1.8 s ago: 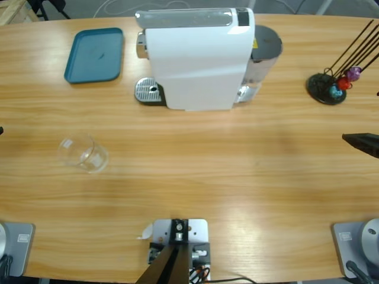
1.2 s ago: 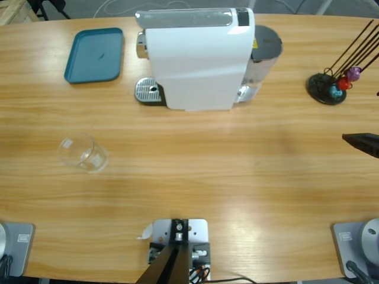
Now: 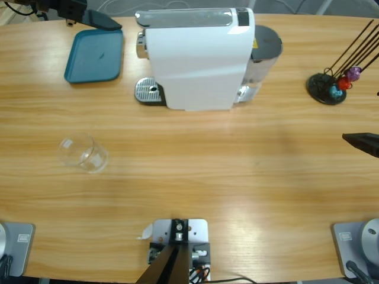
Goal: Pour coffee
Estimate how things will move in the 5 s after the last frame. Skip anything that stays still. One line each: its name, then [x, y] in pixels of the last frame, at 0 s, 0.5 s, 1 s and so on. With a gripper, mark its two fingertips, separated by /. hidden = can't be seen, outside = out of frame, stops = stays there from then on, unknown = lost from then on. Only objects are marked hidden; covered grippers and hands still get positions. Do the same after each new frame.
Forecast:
silver coffee machine lever: [184, 18] [199, 14] [215, 10] [227, 7] stops
robot's left gripper: [109, 19]/outside [129, 9]/[129, 9] [129, 7]/[129, 7] outside [40, 18]/[80, 52] [5, 88]/[40, 118] [9, 84]/[45, 110] [8, 83]/[44, 108] stops
robot's right gripper: [364, 140]/outside [364, 140]/outside [364, 140]/outside [367, 131]/outside outside [357, 82]/outside [356, 76]/[369, 78] [360, 77]/[361, 77] [365, 74]/[365, 74] outside [345, 78]/[373, 82]

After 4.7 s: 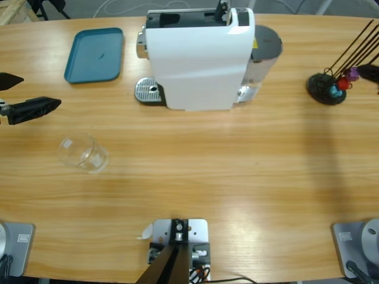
purple coffee capsule: [353, 73] [353, 73] [353, 73] [353, 71] [358, 64] hidden [331, 39] [190, 15] [151, 4] [163, 3] [165, 11]
robot's left gripper: [8, 82]/[44, 107] [8, 81]/[44, 106] [8, 81]/[44, 106] [9, 84]/[45, 108] [10, 90]/[46, 115] [8, 90]/[44, 114] outside/[30, 120] outside/[28, 127] outside/[12, 124] outside/[0, 118] outside/[2, 120]
robot's right gripper: [360, 69]/outside [350, 75]/[367, 77] [353, 76]/[361, 77] [360, 78]/[360, 78] [369, 69]/[369, 69] outside [355, 42]/[355, 42] outside outside outside [176, 0]/[176, 0]

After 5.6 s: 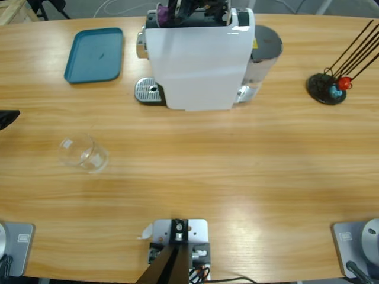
silver coffee machine lever: [227, 7] hidden hidden [224, 7] [208, 7] [180, 11] [181, 14] [182, 16] [183, 17] stops
robot's left gripper: outside outside outside/[1, 125] outside outside outside outside outside outside outside outside/[24, 132]
robot's right gripper: [169, 33]/outside outside outside outside outside [150, 1]/[150, 1] [168, 5]/[168, 5] [166, 7]/[166, 7] [142, 37]/[142, 37] [130, 27]/outside [259, 109]/[294, 45]

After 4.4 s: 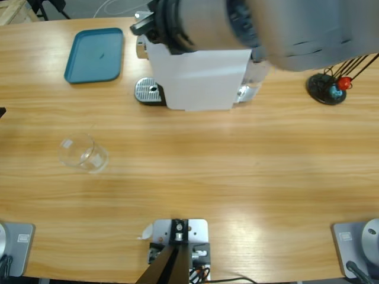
clear glass cup: [83, 153] [83, 153] [83, 153] [83, 153] [83, 153] [83, 152] [85, 151] [86, 150] [94, 124] [102, 97] [121, 81]
robot's left gripper: outside outside/[3, 125] [30, 126]/[72, 141] [38, 138]/[82, 155] [36, 145]/[82, 158] [44, 155]/[90, 163] [58, 151]/[75, 153] [75, 152]/[75, 152] [74, 125]/[74, 125] [90, 91]/[90, 91] [116, 67]/[116, 67]
robot's right gripper: [132, 41]/[178, 13] [226, 71]/[270, 7] [287, 150]/[315, 93] [304, 151]/[332, 99] [303, 155]/[332, 104] [298, 155]/[326, 106] [290, 155]/[319, 108] [289, 155]/[317, 108] [307, 142]/[332, 101] [324, 122]/[331, 112] [328, 124]/[331, 120]

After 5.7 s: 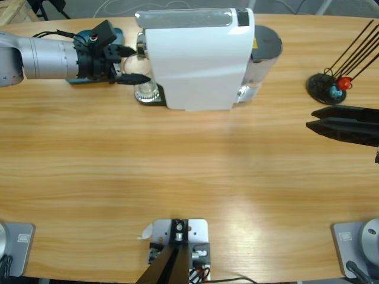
robot's left gripper: [135, 65]/[135, 65] [128, 53]/[143, 83] [107, 48]/[125, 80] [81, 89]/[97, 123] [68, 95]/[87, 129] [64, 78]/[87, 110] [69, 77]/[92, 108] [69, 76]/[92, 107] [68, 76]/[91, 106] stops
robot's right gripper: [328, 125]/[332, 119] [328, 124]/[331, 118] [339, 102]/[339, 102] outside outside outside outside outside outside [233, 6]/outside outside

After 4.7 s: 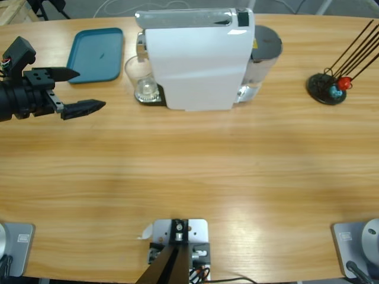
robot's left gripper: [68, 76]/[91, 106] [65, 77]/[89, 108] [64, 78]/[88, 109] [62, 77]/[86, 108] [52, 73]/[77, 106] [48, 70]/[73, 104] [44, 69]/[70, 103] [42, 70]/[67, 99] [40, 70]/[65, 97] [36, 75]/[61, 103] [39, 76]/[61, 111]
robot's right gripper: outside outside outside outside [323, 123]/[352, 87] [321, 126]/[349, 90] [322, 130]/[350, 93] [322, 130]/[350, 93] [322, 130]/[351, 93] [324, 134]/[352, 98] [323, 137]/[351, 99]

